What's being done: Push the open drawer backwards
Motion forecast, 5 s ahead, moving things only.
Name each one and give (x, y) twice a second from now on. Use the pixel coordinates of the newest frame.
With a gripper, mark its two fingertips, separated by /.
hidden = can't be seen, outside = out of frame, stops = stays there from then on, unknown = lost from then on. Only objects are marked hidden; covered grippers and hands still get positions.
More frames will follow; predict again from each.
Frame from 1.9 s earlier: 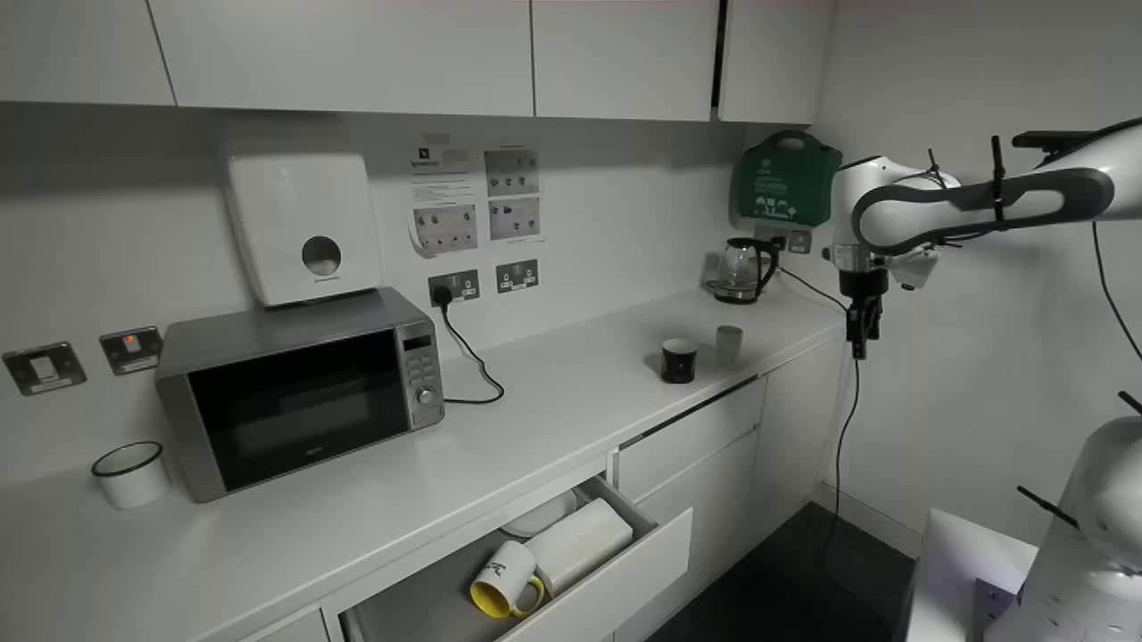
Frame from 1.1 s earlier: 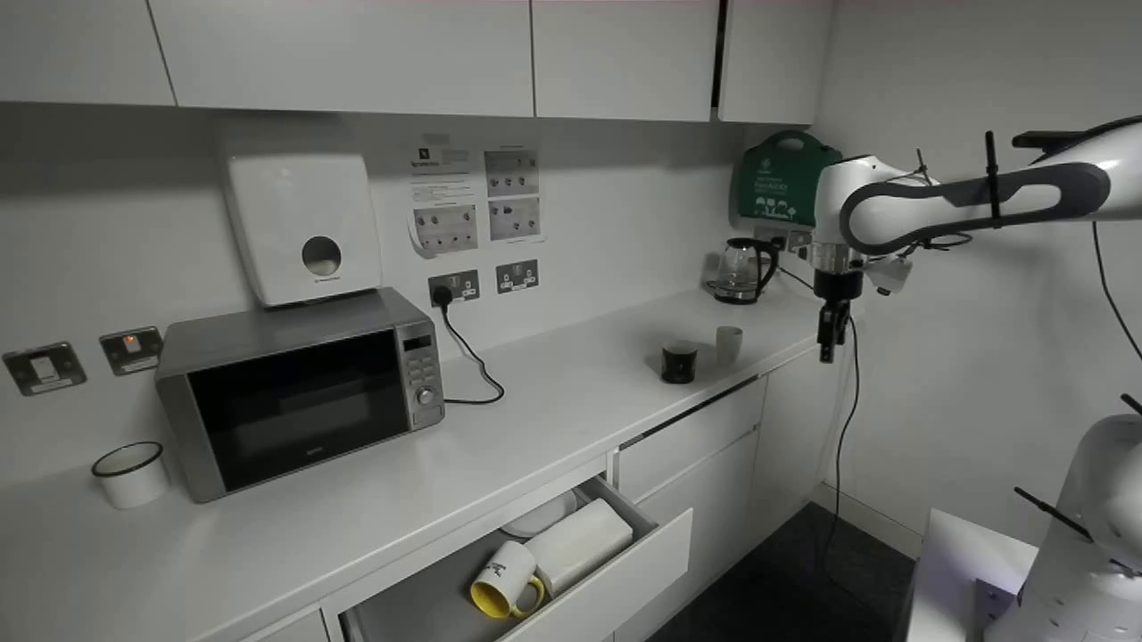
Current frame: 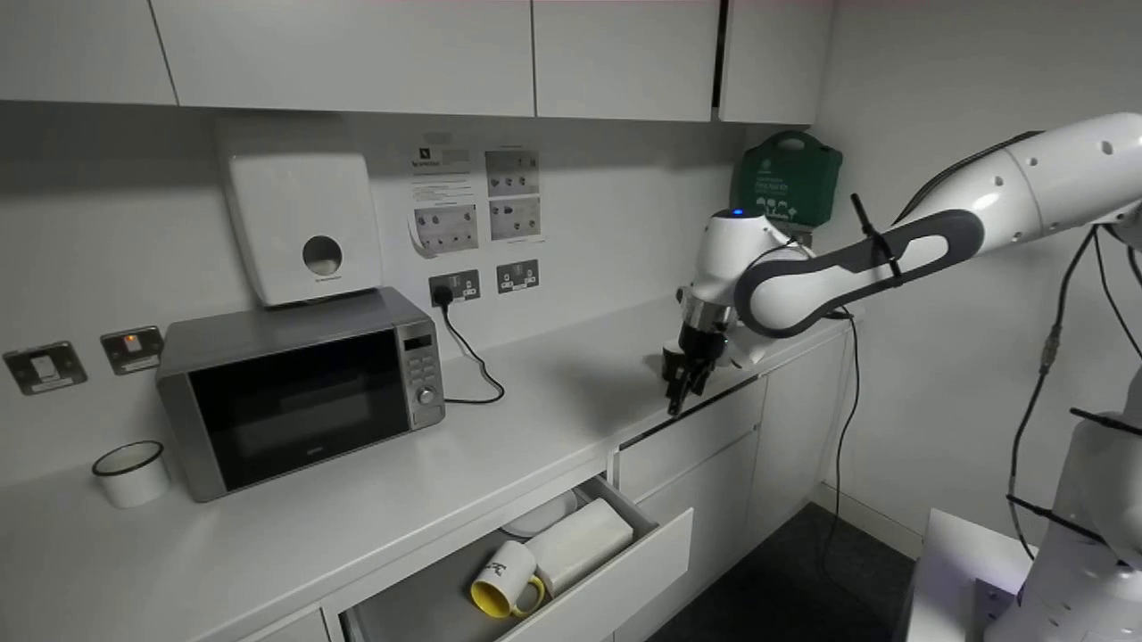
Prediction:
gripper: (694, 394)/(672, 415) (671, 444)/(643, 467) (677, 445)/(646, 464) (678, 445)/(647, 463) (674, 462)/(643, 482) (674, 512)/(643, 537) (676, 548)/(638, 568) (680, 550)/(641, 572) (675, 550)/(639, 576) (659, 544)/(629, 574) (647, 524)/(617, 551)

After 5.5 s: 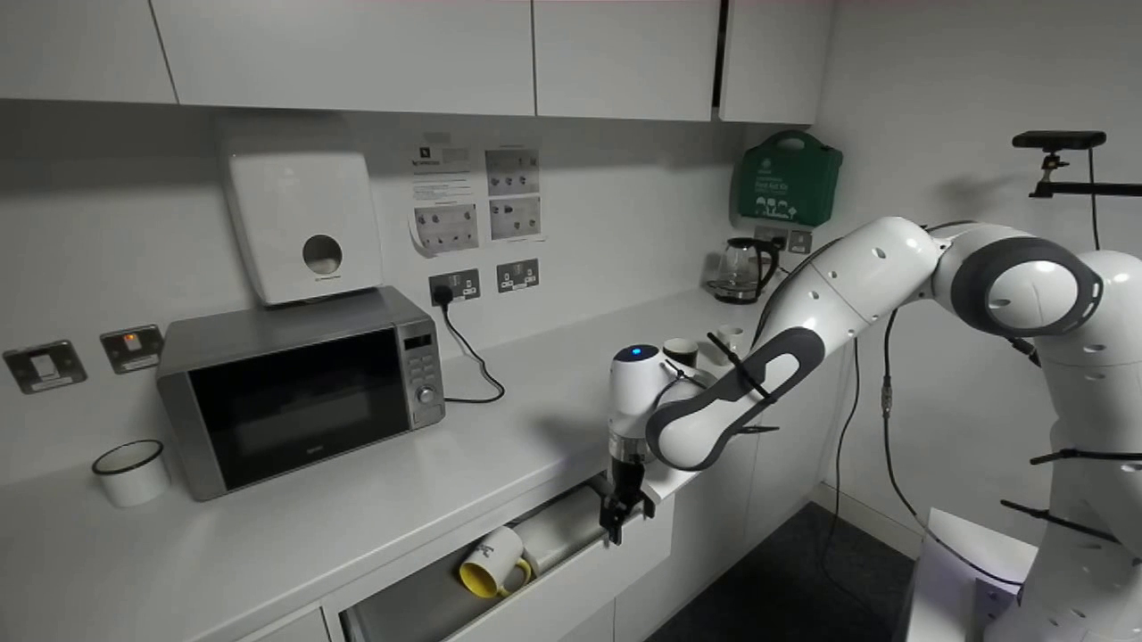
white kitchen drawer: (519, 574) (519, 574) (518, 574) (514, 573) (508, 572) (501, 569) (493, 565) stops
white and yellow mug: (494, 564) (494, 564) (493, 563) (488, 556) (481, 548) (475, 539) hidden hidden hidden hidden hidden
white rectangular box: (562, 528) (562, 528) (561, 527) (556, 522) (548, 514) (541, 506) hidden hidden hidden hidden hidden
gripper: (647, 516)/(616, 541) (654, 533)/(622, 560) (637, 543)/(605, 569) (619, 536)/(585, 560) (609, 529)/(575, 552) (599, 513)/(568, 537) (587, 500)/(555, 524) (585, 504)/(553, 527) (589, 521)/(559, 547) (588, 528)/(557, 554) (583, 512)/(550, 538)

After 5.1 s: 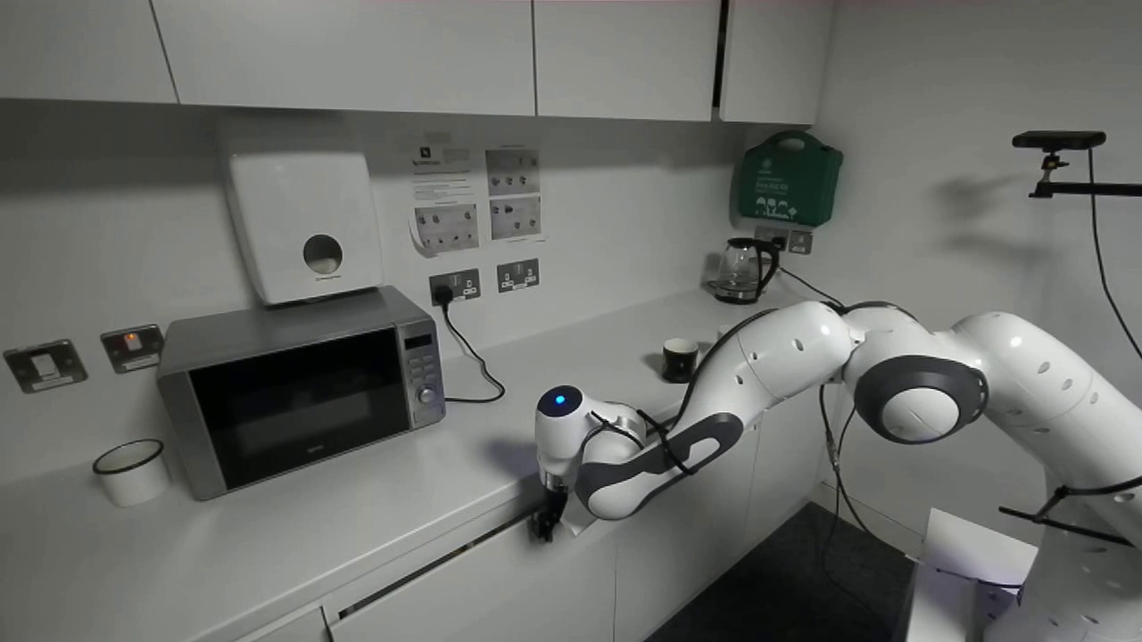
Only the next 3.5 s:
gripper: (582, 510)/(549, 537) (580, 508)/(546, 535) (576, 498)/(542, 523) (577, 490)/(543, 514) (595, 500)/(561, 524) (642, 539)/(604, 565) (704, 570)/(670, 602) (731, 569)/(701, 605)

